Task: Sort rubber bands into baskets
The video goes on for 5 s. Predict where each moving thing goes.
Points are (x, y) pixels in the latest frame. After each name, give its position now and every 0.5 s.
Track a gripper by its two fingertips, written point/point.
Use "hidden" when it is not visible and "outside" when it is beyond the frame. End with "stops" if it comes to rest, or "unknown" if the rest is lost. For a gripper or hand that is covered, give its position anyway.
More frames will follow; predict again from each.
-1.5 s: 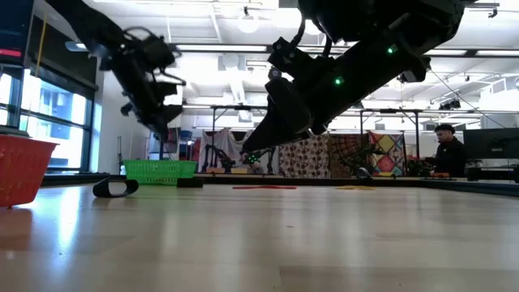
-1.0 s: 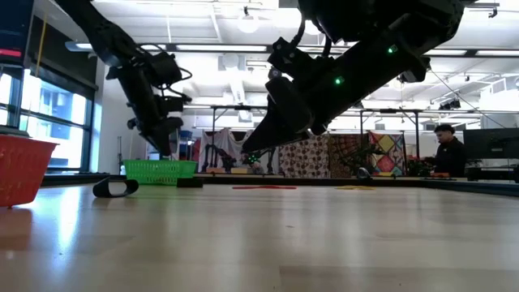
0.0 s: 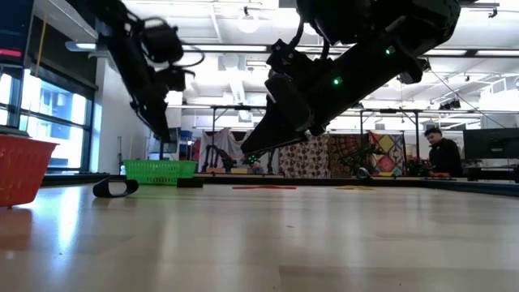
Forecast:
wide black rubber band: (190, 182) (190, 182) (190, 182) (212, 152) (241, 115) (267, 78) (278, 64) (282, 56) (284, 49) (285, 43) hidden
robot's left gripper: (167, 141)/(168, 141) (183, 159)/(186, 161) (184, 180)/(187, 185) (191, 174)/(191, 174) (221, 130)/(221, 130) (262, 71)/(262, 71) (274, 60)/(274, 60) (275, 58)/(275, 58) (278, 48)/(278, 48) (278, 43)/(278, 43) (279, 43)/(277, 33)
robot's right gripper: (245, 150)/(255, 150) (245, 151)/(255, 151) (245, 151)/(255, 151) (246, 152)/(255, 151) (261, 118)/(269, 120) (292, 58)/(299, 66) (291, 52)/(291, 52) (306, 20)/(307, 22) (297, 31)/(302, 40) (297, 38)/(298, 38) (385, 5)/(385, 5)

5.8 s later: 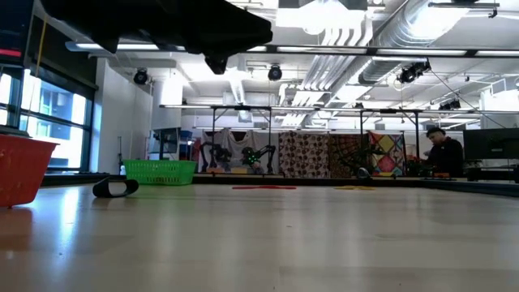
thin yellow rubber band: hidden hidden hidden hidden hidden hidden (451, 187) (325, 130) (315, 114) (315, 104) hidden
robot's left gripper: (271, 34)/(270, 28) (271, 29)/(269, 22) (268, 12)/(265, 4) (265, 9)/(261, 1) (260, 13)/(257, 4) (259, 18)/(255, 9) (256, 30)/(252, 22) (269, 53)/(267, 39) (299, 76)/(305, 65) (302, 72)/(302, 70) (259, 30)/(259, 30)
robot's right gripper: outside outside outside outside/(516, 180) outside outside (412, 123)/(412, 123) (336, 67)/(336, 67) (316, 48)/(316, 48) (311, 42)/(311, 42) (312, 43)/(314, 43)

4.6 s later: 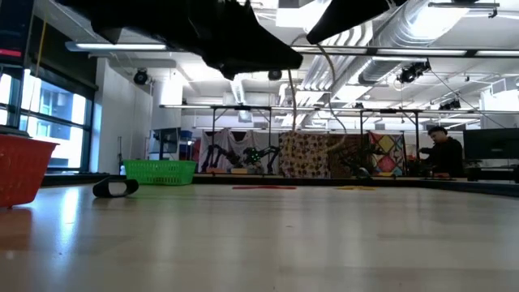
thin yellow rubber band: (315, 102) hidden (82, 36) (39, 69) (15, 101) (9, 127) (7, 129) hidden hidden (7, 131) hidden
robot's left gripper: (301, 65)/(301, 64) (234, 8)/(234, 8) outside outside outside outside outside outside outside outside outside
robot's right gripper: (311, 41)/(311, 41) (316, 49)/(319, 47) (322, 54)/(325, 52) (322, 54)/(325, 52) (322, 54)/(325, 53) stops

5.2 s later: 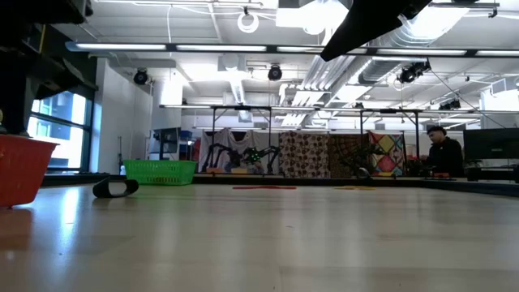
red plastic basket: (24, 170) (16, 170) (11, 170) stops
robot's left gripper: (12, 128)/outside (18, 133)/outside outside outside outside outside outside (101, 134)/(98, 132) (125, 143)/(130, 143) (117, 179)/(122, 178) (108, 196)/(109, 196)
robot's right gripper: (324, 58)/(327, 56) (325, 58)/(327, 57) (325, 59)/(328, 57) (325, 59)/(328, 57) (325, 59)/(328, 57) (326, 59)/(328, 57) (328, 69)/(329, 66) (320, 122)/(320, 121) (327, 140)/(329, 139) stops

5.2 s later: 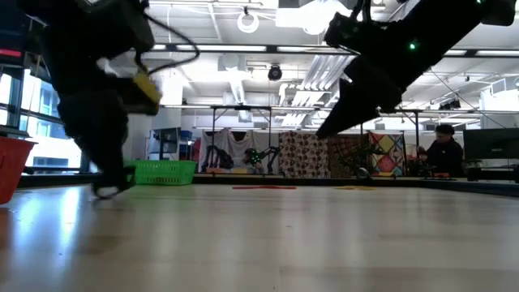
wide black rubber band: (114, 182) (170, 137) (226, 91) (260, 63) (265, 65) (281, 89) (309, 138) (337, 187) (342, 198) stops
robot's left gripper: (121, 191)/(121, 190) (233, 81)/(233, 81) (250, 57)/(250, 57) (267, 60)/(267, 60) (267, 61)/(267, 61) (258, 67)/(255, 56) stops
robot's right gripper: (321, 136)/(322, 135) (274, 86)/(278, 90) (254, 52)/(265, 63) (258, 65)/(264, 71) (264, 70)/(265, 71) (265, 74)/(266, 74) (332, 78)/(332, 79) outside (370, 110)/(374, 120) (332, 180)/(350, 187) (332, 197)/(337, 198)

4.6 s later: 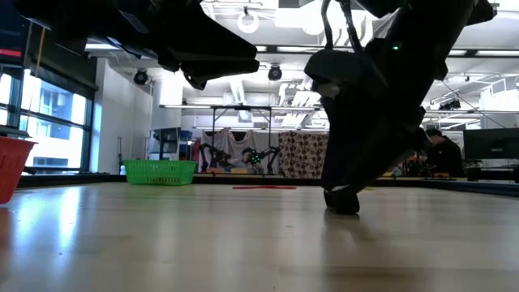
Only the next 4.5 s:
robot's left gripper: (258, 66)/(256, 55) (257, 67)/(255, 56) (257, 67)/(255, 57) (258, 67)/(255, 56) (258, 67)/(256, 56) (258, 67)/(256, 56) (259, 66)/(260, 57) (263, 62)/(263, 62) stops
robot's right gripper: (329, 185)/(347, 192) (333, 190)/(334, 190) (441, 122)/(441, 122) outside outside outside outside (384, 83)/(387, 86) (353, 135)/(356, 136) (354, 158)/(359, 158)

